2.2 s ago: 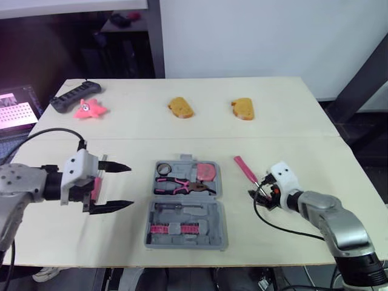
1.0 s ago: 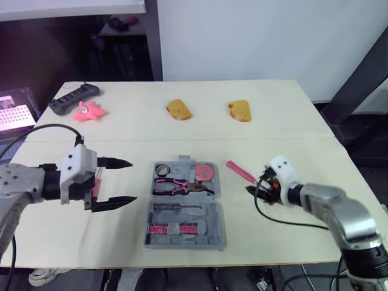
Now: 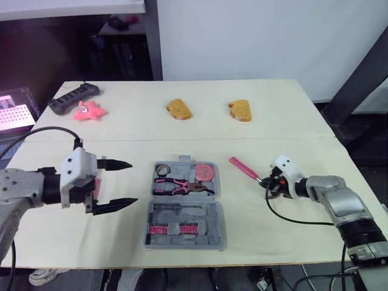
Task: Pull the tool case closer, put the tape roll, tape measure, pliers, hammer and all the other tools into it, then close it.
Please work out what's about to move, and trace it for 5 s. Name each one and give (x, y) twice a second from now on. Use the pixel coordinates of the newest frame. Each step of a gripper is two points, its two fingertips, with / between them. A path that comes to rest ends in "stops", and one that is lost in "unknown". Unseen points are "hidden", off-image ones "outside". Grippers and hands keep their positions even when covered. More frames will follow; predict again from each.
pink-handled hammer: (255, 178) (241, 166) (200, 194) (191, 214) (184, 217) (180, 217) (175, 216) stops
gray tool case: (186, 205) (186, 205) (186, 205) (185, 205) (182, 204) (179, 204) (176, 203) stops
left gripper: (133, 166)/(138, 199) (123, 174)/(130, 206) (106, 194)/(117, 226) (100, 203)/(112, 237) (99, 204)/(111, 236) (98, 201)/(110, 233) (102, 201)/(113, 234) (101, 200)/(112, 232) (102, 201)/(111, 233) (100, 200)/(109, 232) (99, 199)/(108, 231)
right gripper: (264, 179)/(259, 184) (251, 167)/(248, 172) (215, 187)/(215, 193) (202, 208)/(201, 214) (196, 211)/(196, 218) (191, 211)/(191, 218) (186, 211)/(186, 217) (183, 209)/(182, 218) (181, 205)/(177, 223) (175, 208)/(173, 221) (169, 211)/(168, 218)

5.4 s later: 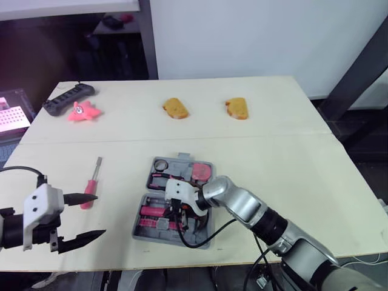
pink-handled screwdriver: (90, 185) (90, 185) (90, 185) (90, 185) (90, 185) (93, 183) (95, 182) (95, 182) (97, 181) stops
left gripper: (98, 198)/(106, 230) (99, 200)/(107, 232) (99, 200)/(107, 233) (99, 202)/(106, 235) (96, 198)/(105, 228) (86, 185)/(99, 208) (40, 202)/(62, 212) (8, 220)/(36, 219) (41, 214)/(69, 208) (71, 182)/(95, 179) (87, 173)/(110, 174)
right gripper: (164, 213)/(164, 216) (168, 207)/(168, 210) (168, 209)/(168, 211) (168, 211)/(169, 213) (170, 197)/(171, 199) (202, 186)/(203, 189) (264, 180)/(257, 190) (274, 156)/(264, 171) (230, 137)/(228, 162) (220, 137)/(219, 165) (220, 138)/(218, 166)

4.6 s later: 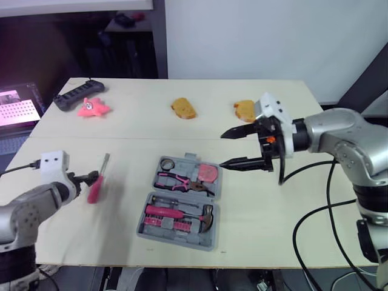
pink-handled screwdriver: (98, 180) (98, 180) (106, 183) (115, 186) (132, 201) (154, 226) (170, 234) (174, 233) stops
left gripper: (75, 174)/(98, 172) (90, 173)/(113, 175) (105, 177)/(119, 181) (119, 180)/(125, 187) (137, 196)/(138, 204) (158, 223)/(156, 231) (172, 230)/(171, 239) (176, 230)/(175, 238) (177, 229)/(176, 238) (175, 223)/(173, 239) (166, 219)/(163, 237)
right gripper: (220, 137)/(219, 165) (220, 139)/(218, 166) (227, 152)/(225, 179) (234, 164)/(232, 192) (237, 178)/(235, 207) (235, 191)/(233, 224) (234, 200)/(233, 235) (234, 200)/(233, 236) (234, 197)/(232, 231) (234, 194)/(231, 228) (231, 189)/(230, 223)

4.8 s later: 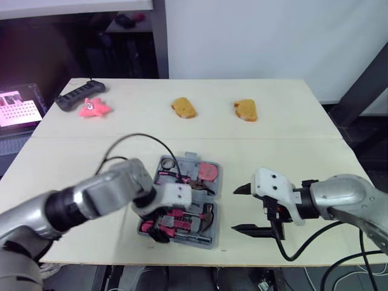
pink-handled hammer: (180, 215) (182, 215) (182, 215) (182, 215) (183, 215) (183, 215) (183, 216) (184, 218) (185, 224) (186, 229) (187, 232)
pink-handled screwdriver: (176, 233) (177, 233) (178, 234) (178, 234) (178, 234) (179, 235) (180, 236) (181, 239) (183, 245) (186, 252) (187, 256)
gray tool case: (181, 203) (184, 202) (184, 202) (184, 202) (184, 202) (183, 202) (183, 203) (184, 205) (186, 210) (187, 215) (188, 218)
left gripper: (172, 213)/(168, 242) (158, 227)/(156, 230) (175, 223)/(174, 226) (172, 219)/(172, 222) (162, 196)/(161, 200) (160, 195)/(159, 198) (158, 194)/(157, 196) (157, 195)/(156, 197) (157, 201)/(156, 203) (157, 207)/(157, 209) (161, 216)/(161, 218)
right gripper: (233, 193)/(231, 227) (229, 182)/(227, 216) (231, 180)/(229, 213) (234, 182)/(231, 215) (234, 186)/(230, 214) (226, 191)/(224, 208) (218, 195)/(218, 203) (214, 199)/(215, 201) (215, 203)/(216, 205) stops

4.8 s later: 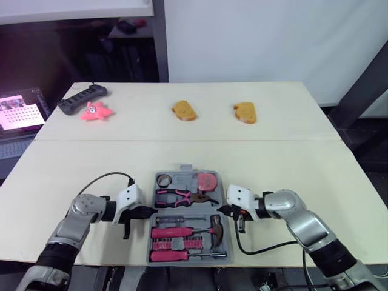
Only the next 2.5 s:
left gripper: (158, 210)/(157, 212) (167, 225)/(167, 227) (177, 240)/(176, 243) (181, 244)/(180, 247) (179, 244)/(178, 247) (147, 232)/(147, 235)
right gripper: (217, 209)/(218, 210) (217, 198)/(217, 200) (216, 187)/(217, 190) (198, 173)/(199, 175) (197, 169)/(198, 171) (199, 167)/(199, 172)

